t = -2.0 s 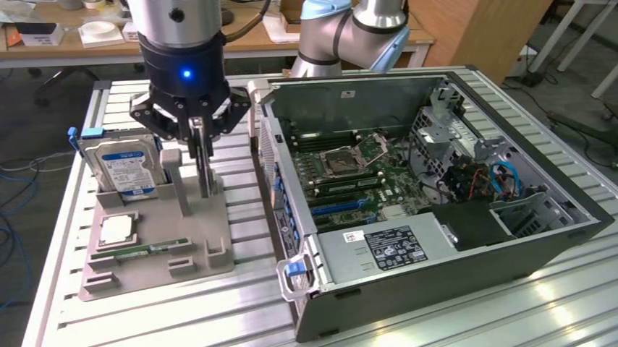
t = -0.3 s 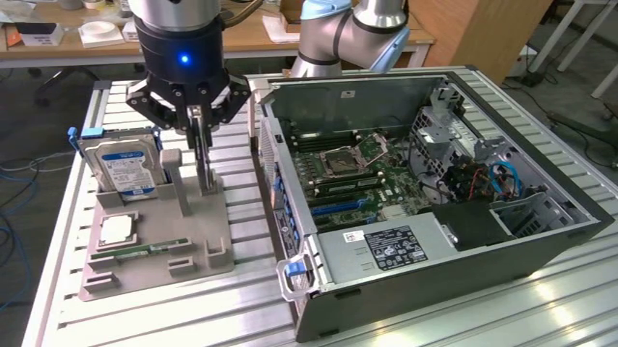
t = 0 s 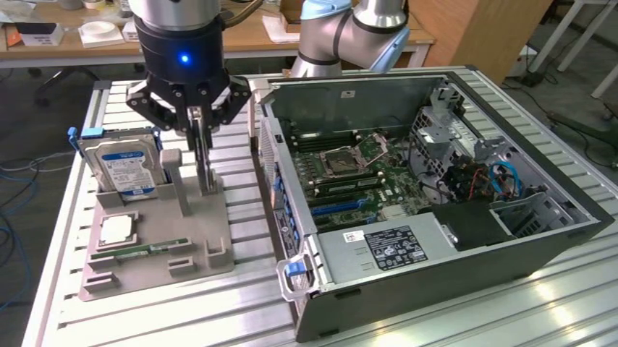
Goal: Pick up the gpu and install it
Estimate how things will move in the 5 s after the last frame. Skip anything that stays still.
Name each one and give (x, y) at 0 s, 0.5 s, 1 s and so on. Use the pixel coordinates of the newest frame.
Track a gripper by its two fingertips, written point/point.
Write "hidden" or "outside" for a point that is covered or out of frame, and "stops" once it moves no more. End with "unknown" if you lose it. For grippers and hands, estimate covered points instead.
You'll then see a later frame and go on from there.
black graphics card: (201, 147) (201, 146) (200, 145) (200, 146) (200, 147) (201, 149) (201, 150) (200, 147) (199, 143) (199, 138) (198, 132)

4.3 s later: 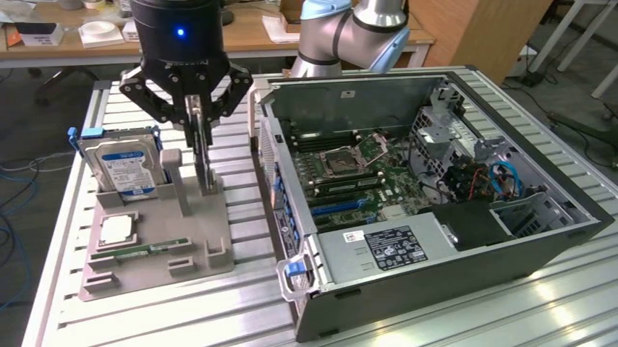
black graphics card: (199, 141) (198, 134) (197, 128) (197, 121) (196, 117) (196, 114) (195, 111) (195, 109) (197, 108) (199, 108) (202, 108)
black Robotiq gripper: (190, 145)/(209, 143) (189, 139)/(208, 137) (189, 134)/(207, 132) (188, 129)/(206, 127) (187, 124)/(206, 122) (187, 122)/(206, 120) (187, 119)/(206, 117) (186, 117)/(206, 115) (189, 116)/(208, 114) (191, 116)/(210, 114) (194, 116)/(213, 114)

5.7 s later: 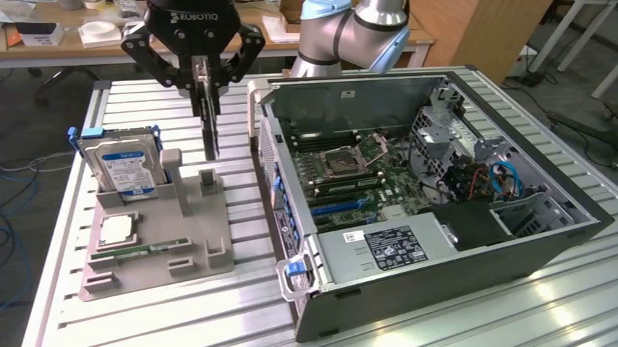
black graphics card: (208, 107) (212, 107) (217, 106) (221, 106) (226, 105) (230, 105) (235, 105) (239, 104) (244, 104) (249, 104) (253, 103)
black Robotiq gripper: (198, 115)/(217, 113) (203, 115)/(222, 113) (207, 114)/(227, 112) (211, 114)/(231, 112) (216, 114)/(235, 112) (220, 113)/(239, 111) (225, 112)/(243, 110) (229, 112)/(247, 110) (234, 112)/(252, 110) (238, 112)/(256, 110) (242, 112)/(260, 110)

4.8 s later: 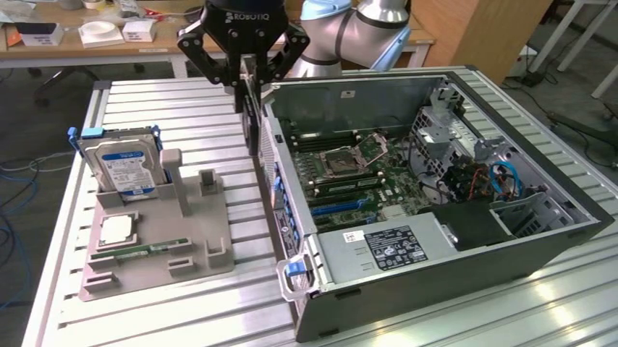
black graphics card: (252, 103) (255, 103) (257, 103) (259, 103) (262, 103) (266, 103) (270, 103) (273, 102) (278, 102) (283, 102) (288, 101)
black Robotiq gripper: (240, 112)/(259, 110) (243, 112)/(262, 110) (246, 112)/(264, 110) (248, 112)/(266, 110) (251, 112)/(269, 110) (254, 112)/(272, 110) (258, 111)/(276, 109) (262, 111)/(279, 109) (267, 111)/(284, 109) (271, 111)/(289, 109) (275, 110)/(293, 108)

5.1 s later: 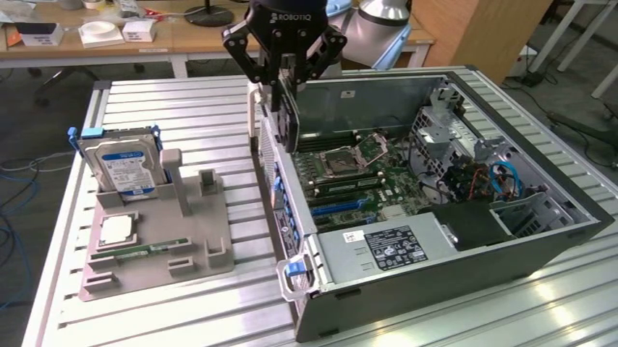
black graphics card: (289, 101) (294, 101) (298, 101) (302, 101) (305, 101) (309, 100) (313, 100) (317, 100) (321, 100) (324, 100) (328, 100)
black Robotiq gripper: (276, 110)/(294, 108) (281, 110)/(298, 108) (285, 109)/(303, 107) (289, 109)/(307, 107) (293, 109)/(310, 107) (296, 109)/(314, 107) (300, 109)/(318, 107) (304, 108)/(322, 106) (308, 108)/(325, 106) (312, 108)/(329, 106) (316, 108)/(333, 106)

